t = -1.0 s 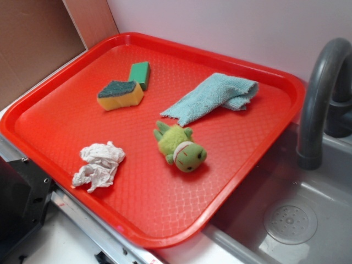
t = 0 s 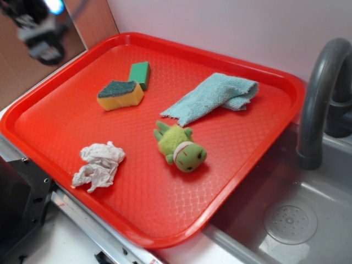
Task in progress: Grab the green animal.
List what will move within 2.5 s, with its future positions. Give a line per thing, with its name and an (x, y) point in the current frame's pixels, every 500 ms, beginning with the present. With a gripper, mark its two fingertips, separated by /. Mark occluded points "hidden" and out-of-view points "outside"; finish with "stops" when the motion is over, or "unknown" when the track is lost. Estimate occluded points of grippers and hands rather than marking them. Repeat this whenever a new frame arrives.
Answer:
green plush turtle: (180, 147) (180, 147) (180, 147) (181, 147) (183, 145) (179, 136)
robot's right gripper: (64, 14)/(65, 50) (150, 49)/(125, 91) (190, 99)/(151, 131) (206, 136)/(166, 162) (204, 147)/(168, 171) (194, 146)/(172, 163)

